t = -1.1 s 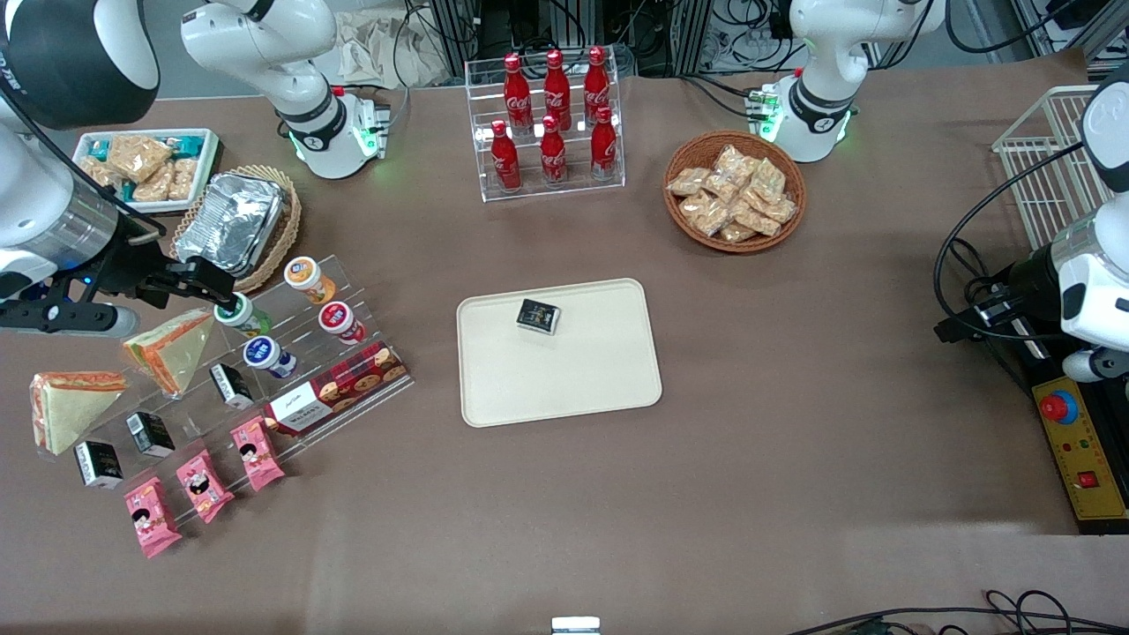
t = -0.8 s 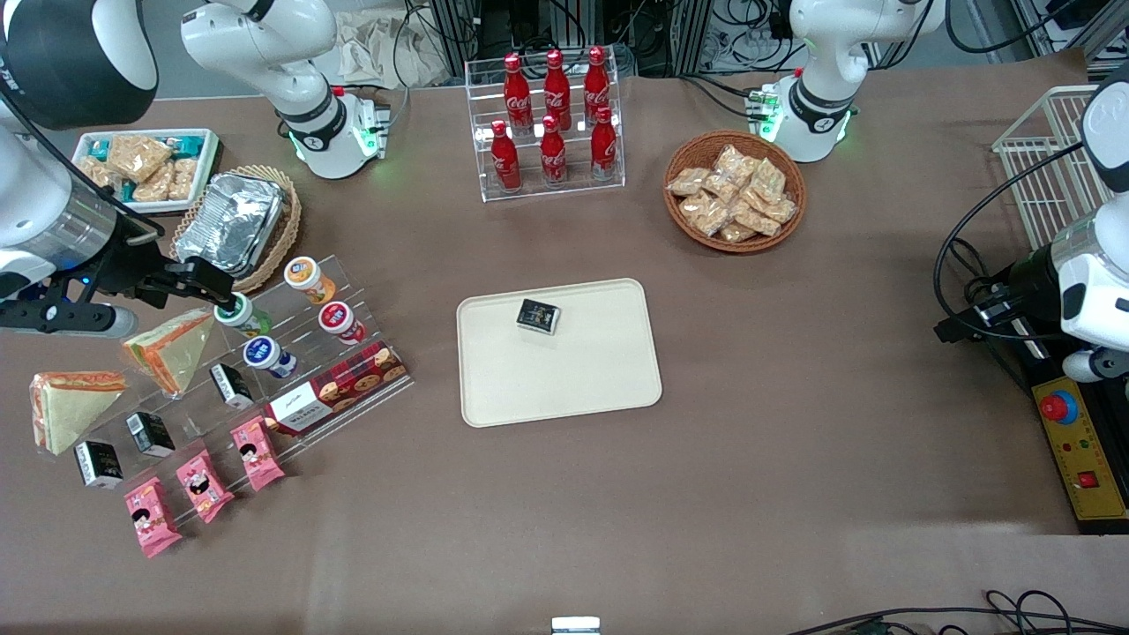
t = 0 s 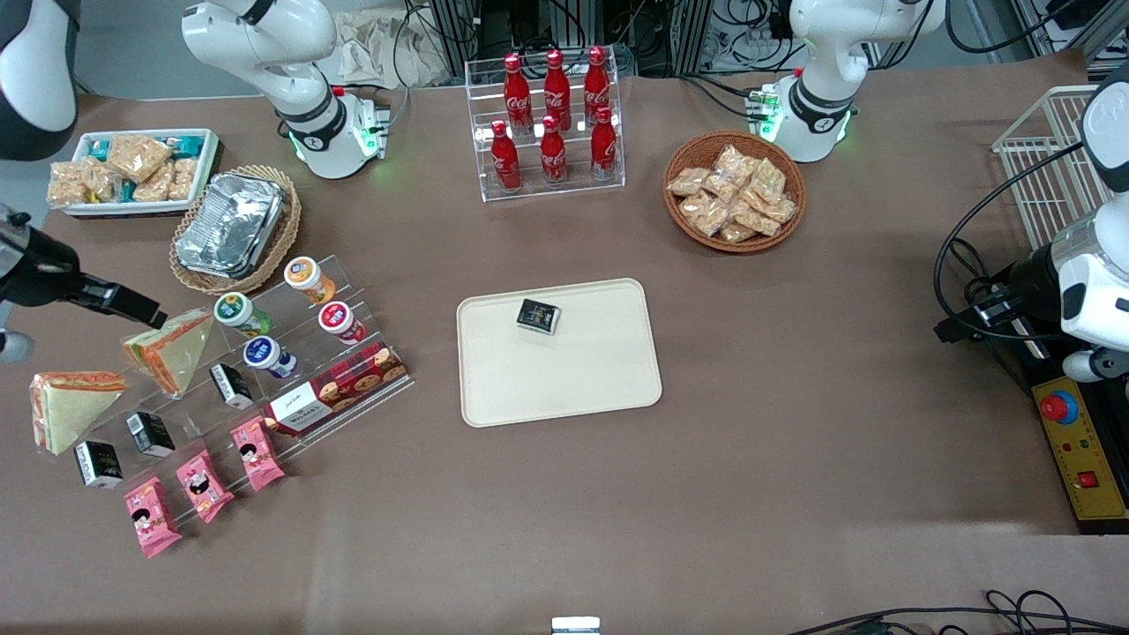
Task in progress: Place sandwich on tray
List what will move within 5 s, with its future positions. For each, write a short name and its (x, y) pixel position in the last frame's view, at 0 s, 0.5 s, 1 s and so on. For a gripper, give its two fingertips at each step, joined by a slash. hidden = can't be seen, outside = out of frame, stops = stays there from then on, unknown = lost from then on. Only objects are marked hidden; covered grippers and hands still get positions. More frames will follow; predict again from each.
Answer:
wrapped triangular sandwich: (72, 404) (72, 404) (72, 404) (72, 404) (72, 404) (72, 404) (72, 404) (73, 404) (78, 407) (79, 384) (78, 349)
gripper: (105, 308)/(162, 324) (58, 312)/(110, 338) (27, 331)/(74, 362) (5, 345)/(49, 374) (10, 363)/(47, 393) (18, 379)/(52, 409) (42, 381)/(74, 410) (49, 386)/(80, 415) (72, 401)/(85, 414) (69, 386)/(78, 394) (18, 333)/(26, 341)

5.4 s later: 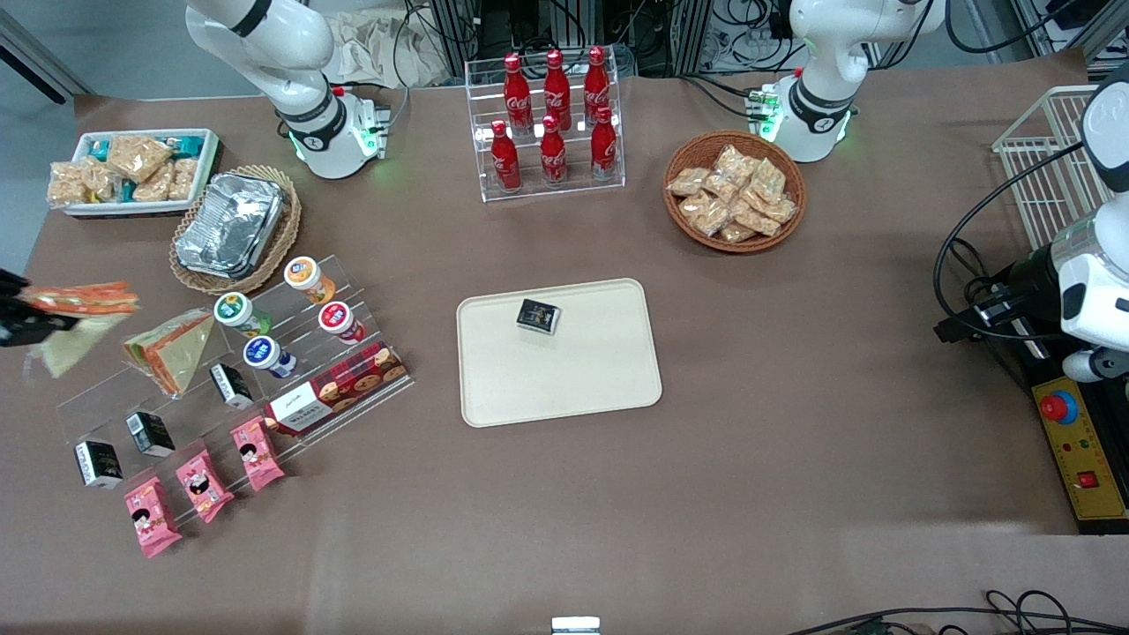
wrapped triangular sandwich: (78, 321) (239, 325) (400, 330) (469, 354) (527, 366) (547, 372) stops
gripper: (77, 317)/(83, 327) (267, 309)/(272, 322) (391, 333)/(395, 346) (458, 362)/(460, 374) (525, 367)/(527, 378) (546, 371)/(548, 382) (548, 368)/(551, 389) (549, 355)/(555, 402) (492, 337)/(508, 387) (350, 321)/(395, 354) (205, 327)/(261, 337)

